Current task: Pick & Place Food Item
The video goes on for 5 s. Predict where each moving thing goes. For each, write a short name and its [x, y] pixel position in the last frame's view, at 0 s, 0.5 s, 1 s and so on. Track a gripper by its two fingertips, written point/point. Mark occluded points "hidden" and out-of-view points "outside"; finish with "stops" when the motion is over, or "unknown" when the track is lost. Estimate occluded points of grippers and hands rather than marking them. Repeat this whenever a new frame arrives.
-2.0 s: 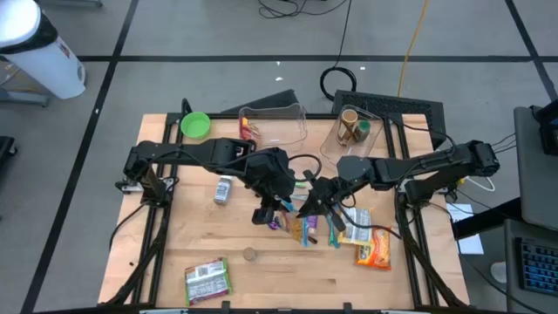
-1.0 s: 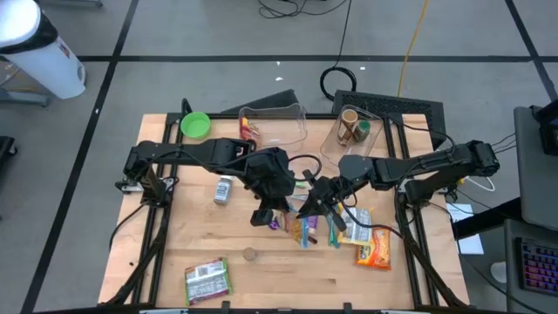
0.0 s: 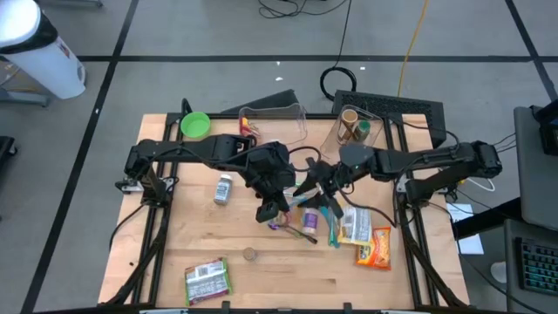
blue-edged snack bag: [296, 199] [298, 187] [297, 131] [283, 110] [272, 120] [270, 126] [264, 130] [260, 134] stops
robot's left gripper: [288, 211]/[288, 211] [292, 179]/[292, 179] [291, 118]/[291, 118] [277, 92]/[277, 92] [272, 99]/[272, 99] [269, 106]/[269, 106] [267, 113]/[267, 113] [267, 119]/[267, 119] [264, 124]/[264, 124] stops
robot's right gripper: [298, 205]/[294, 195] [306, 179]/[304, 169] [306, 156]/[306, 147] [314, 130]/[317, 120] [334, 123]/[338, 115] [342, 128]/[346, 120] [341, 131]/[345, 122] [341, 131]/[345, 123] [337, 132]/[341, 124] stops

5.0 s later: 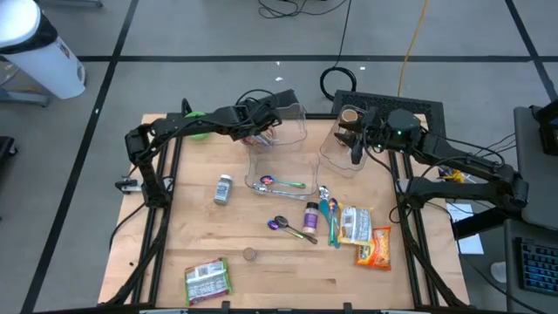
robot's left gripper: [261, 123]/[262, 123] [259, 124]/[265, 122] [254, 106]/[261, 105] [271, 86]/[274, 92] [270, 85]/[273, 88] [271, 86]/[274, 90] [271, 86]/[274, 90] [271, 86]/[274, 90] [271, 86]/[274, 90] [271, 83]/[273, 86] [273, 94]/[273, 100]

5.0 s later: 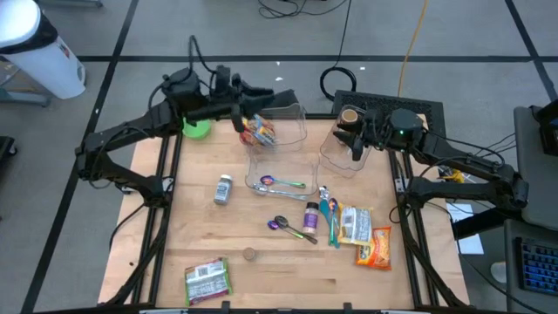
robot's left gripper: [273, 94]/[273, 100] [230, 131]/[231, 137] [237, 178]/[238, 185] [251, 215]/[253, 220] [256, 220]/[260, 222] [265, 228]/[270, 229] [268, 225]/[274, 226] [264, 220]/[270, 221] [266, 222]/[272, 223] [270, 227]/[275, 227] [271, 229]/[272, 229]
robot's right gripper: [333, 131]/[336, 125] [323, 124]/[326, 120] [302, 160]/[301, 155] [302, 179]/[301, 172] [332, 202]/[330, 192] [342, 214]/[341, 204] stops

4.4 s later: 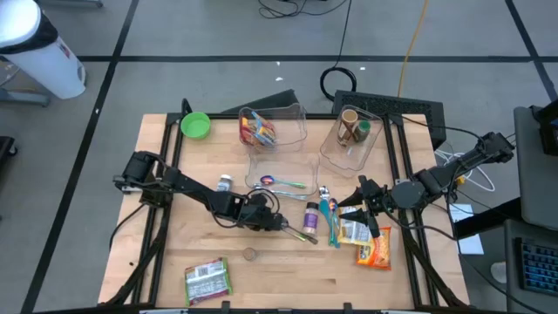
purple iridescent spoon: [286, 229] [289, 227] [292, 224] [295, 215] [298, 191] [297, 156] [293, 142] [293, 139] [294, 139] [295, 139] [292, 143]
robot's left gripper: [270, 227]/[276, 227] [271, 227]/[272, 227] [272, 235]/[272, 235] [283, 205]/[283, 205] [287, 181]/[287, 181] [287, 149]/[287, 149] [278, 132]/[278, 132] [277, 130]/[277, 130] [280, 130]/[280, 130] stops
robot's right gripper: [339, 216]/[338, 206] [339, 216]/[338, 206] [339, 215]/[338, 205] [335, 193]/[336, 183] [324, 157]/[329, 147] [294, 150]/[300, 139] [284, 156]/[289, 145] [291, 142]/[298, 133] [294, 139]/[301, 130] [297, 137]/[298, 134] [295, 139]/[295, 139]

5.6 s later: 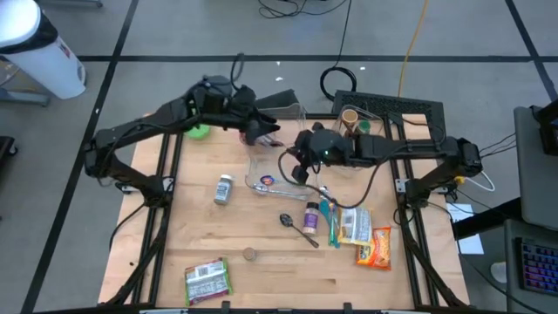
purple iridescent spoon: [289, 149] [281, 168] [278, 185] [281, 184] [283, 185] [284, 186] stops
robot's left gripper: [276, 121]/[279, 127] [253, 110]/[252, 118] [247, 122]/[247, 130] stops
robot's right gripper: [288, 150]/[288, 150] [277, 168]/[277, 168] [274, 186]/[274, 186] [281, 185]/[281, 185] [284, 184]/[284, 184] [284, 184]/[284, 184] [277, 182]/[280, 179] [273, 164]/[275, 160] [303, 183]/[303, 177] [319, 198]/[320, 192] [335, 221]/[334, 215]

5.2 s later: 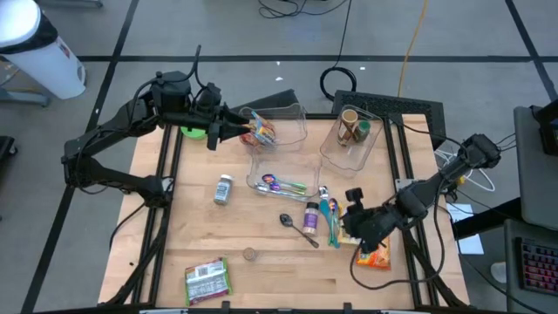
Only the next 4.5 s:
robot's left gripper: [250, 122]/[250, 130] [252, 106]/[252, 111] [256, 132]/[254, 139] [233, 160]/[238, 167] [242, 176]/[246, 186] [251, 184]/[254, 194] [256, 180]/[258, 191] stops
robot's right gripper: [342, 227]/[340, 220] [344, 228]/[342, 222] [341, 222]/[340, 216] [339, 190]/[340, 184] [332, 204]/[332, 198] [330, 211]/[331, 200] [324, 212]/[326, 201] [322, 208]/[324, 199] [320, 206]/[322, 196] [321, 199]/[323, 189]

